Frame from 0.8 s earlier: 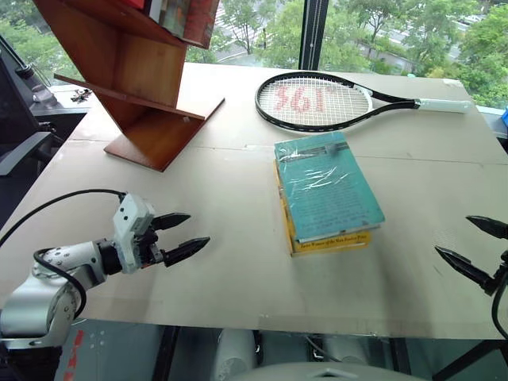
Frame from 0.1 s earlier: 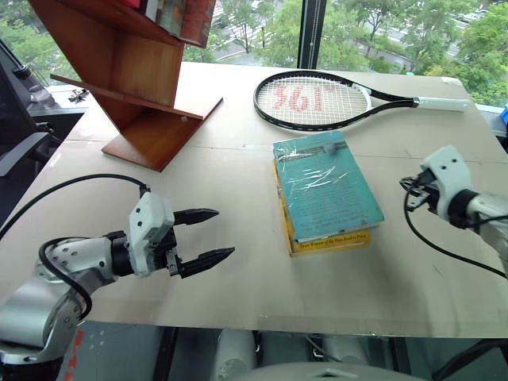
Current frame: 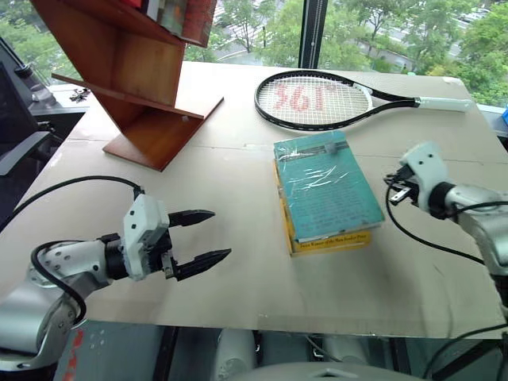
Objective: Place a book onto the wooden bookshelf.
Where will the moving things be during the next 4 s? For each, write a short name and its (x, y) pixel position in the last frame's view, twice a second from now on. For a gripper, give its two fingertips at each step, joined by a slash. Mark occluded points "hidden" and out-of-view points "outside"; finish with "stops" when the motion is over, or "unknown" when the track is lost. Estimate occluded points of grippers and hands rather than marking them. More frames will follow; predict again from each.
teal plastic-wrapped book: (325, 186) (313, 184) (302, 178) (290, 154) (278, 129) (191, 81) (149, 82) (141, 84) (141, 84)
left gripper: (215, 214)/(232, 250) (218, 204)/(226, 216) (234, 181)/(238, 178) (243, 169)/(247, 165) (252, 157)/(256, 153) (173, 80)/(174, 92) (114, 62)/(112, 84) (131, 158)/(136, 159) (202, 124)/(208, 119)
right gripper: (383, 179)/(390, 198) (394, 188)/(387, 214) (415, 192)/(392, 235) (411, 186)/(386, 231) (406, 180)/(381, 228) (379, 161)/(359, 209) (372, 162)/(353, 210) (367, 158)/(349, 204) (373, 163)/(354, 209)

